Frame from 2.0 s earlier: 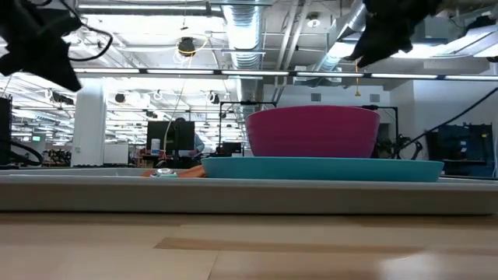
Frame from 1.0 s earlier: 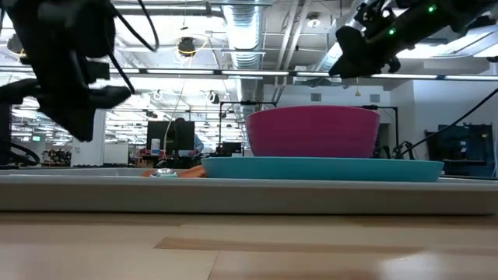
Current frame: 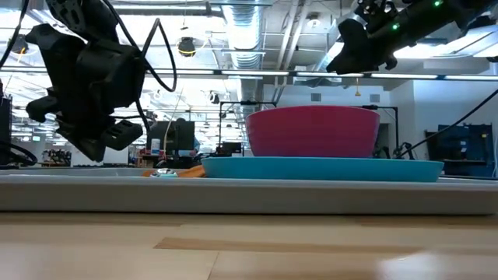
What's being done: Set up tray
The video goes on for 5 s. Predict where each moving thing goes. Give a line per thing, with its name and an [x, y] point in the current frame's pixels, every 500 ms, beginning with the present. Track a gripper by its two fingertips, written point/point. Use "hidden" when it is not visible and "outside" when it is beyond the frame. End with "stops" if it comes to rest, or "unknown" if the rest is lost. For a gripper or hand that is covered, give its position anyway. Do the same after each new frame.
gray plastic utensil: hidden hidden hidden hidden hidden [90, 142] [113, 141] [129, 145] [137, 155] [145, 164] [156, 172]
robot's left gripper: [94, 160]/[97, 161] [99, 163]/[100, 164] [80, 161]/[92, 164] [59, 178]/[78, 184] [71, 188]/[73, 188] [104, 148]/[106, 148] [160, 166]/[162, 166] [140, 151]/[143, 150] [162, 159]/[165, 158] [181, 175]/[184, 175] [177, 180]/[194, 177]
robot's right gripper: [328, 69]/[337, 72] [328, 70]/[337, 73] [328, 71]/[337, 73] [329, 73]/[338, 75] [327, 73]/[335, 76] [328, 73]/[335, 76] [328, 73]/[335, 76] [329, 76]/[336, 79] [329, 76]/[336, 79] [331, 80]/[338, 82] [332, 81]/[339, 83]

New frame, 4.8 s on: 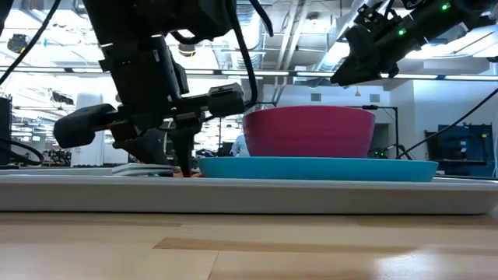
gray plastic utensil: [149, 170] [166, 175] [170, 176] [170, 176] [170, 176] [169, 176] stops
teal-handled spoon: [158, 174] [155, 174] [154, 174] [154, 174] [149, 175] [138, 171] [120, 162] [107, 161] [102, 174] stops
robot's left gripper: [174, 183]/[187, 180] [173, 149]/[190, 147] [157, 164]/[175, 164] [151, 164]/[169, 164] [137, 185]/[155, 186] [127, 175]/[139, 177] [113, 162]/[125, 165] [98, 161]/[112, 165] [83, 167]/[98, 173] [96, 164]/[113, 168] [77, 177]/[93, 183]

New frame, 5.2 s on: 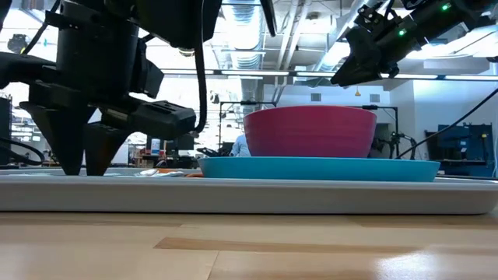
gray plastic utensil: [165, 176] [165, 176] [165, 176] [165, 176] [165, 176] [165, 176] [165, 176] [165, 176] [172, 176] [182, 176] [182, 176]
teal-handled spoon: [98, 175] [98, 175] [98, 175] [98, 175] [98, 175] [98, 175] [98, 175] [98, 175] [106, 175] [116, 175] [116, 175]
gray tray: [245, 193] [245, 193] [245, 193] [245, 193] [245, 193] [245, 193] [245, 193] [245, 193] [251, 194] [260, 194] [260, 194]
pink bowl: [310, 135] [310, 135] [310, 135] [310, 135] [310, 135] [310, 135] [310, 135] [310, 135] [318, 134] [329, 134] [330, 134]
teal plate: [319, 170] [319, 170] [319, 170] [319, 170] [319, 170] [319, 170] [319, 170] [319, 170] [329, 170] [342, 170] [343, 170]
robot's left gripper: [73, 177]/[89, 183] [76, 179]/[92, 185] [78, 156]/[94, 162] [157, 115]/[168, 119] [167, 106]/[175, 110] [111, 113]/[120, 118] [118, 164]/[127, 165] [113, 170]/[122, 171] [88, 174]/[98, 175] [113, 171]/[124, 171] [112, 174]/[122, 174]
robot's right gripper: [332, 81]/[339, 84] [332, 81]/[339, 84] [332, 82]/[339, 84] [331, 81]/[339, 84] [338, 90]/[345, 92] [350, 106]/[359, 108] stops

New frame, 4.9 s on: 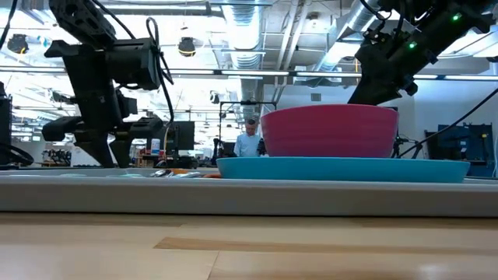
teal-handled fork: hidden hidden hidden [120, 148] [128, 151] [136, 154] [141, 159] [144, 167] [144, 173] [149, 175] [149, 176]
robot's left gripper: [114, 171]/[125, 171] [113, 180]/[123, 180] [116, 180]/[116, 180] [145, 137]/[146, 137] [186, 130]/[186, 130] [184, 161]/[184, 161] [167, 161]/[167, 161] [163, 178]/[163, 178] [165, 177]/[169, 177] [164, 176]/[172, 176] [187, 73]/[192, 74]
robot's right gripper: [349, 105]/[357, 108] [349, 105]/[357, 108] [349, 105]/[357, 108] [349, 105]/[357, 108] [349, 105]/[357, 108] [349, 106]/[356, 109] [348, 105]/[356, 109] [348, 105]/[356, 109] [348, 105]/[356, 109] [348, 105]/[356, 109] [342, 98]/[350, 103]

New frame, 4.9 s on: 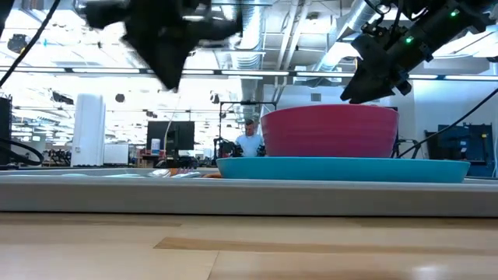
robot's left gripper: [166, 99]/[171, 101] outside [112, 40]/[114, 39] [124, 20]/[121, 16] [110, 24]/[107, 20] [117, 54]/[114, 52] [118, 61]/[115, 58] stops
robot's right gripper: [342, 98]/[350, 103] [340, 94]/[347, 98] [355, 49]/[356, 57] [402, 20]/[392, 34] [402, 37]/[392, 50] [394, 60]/[387, 74] stops

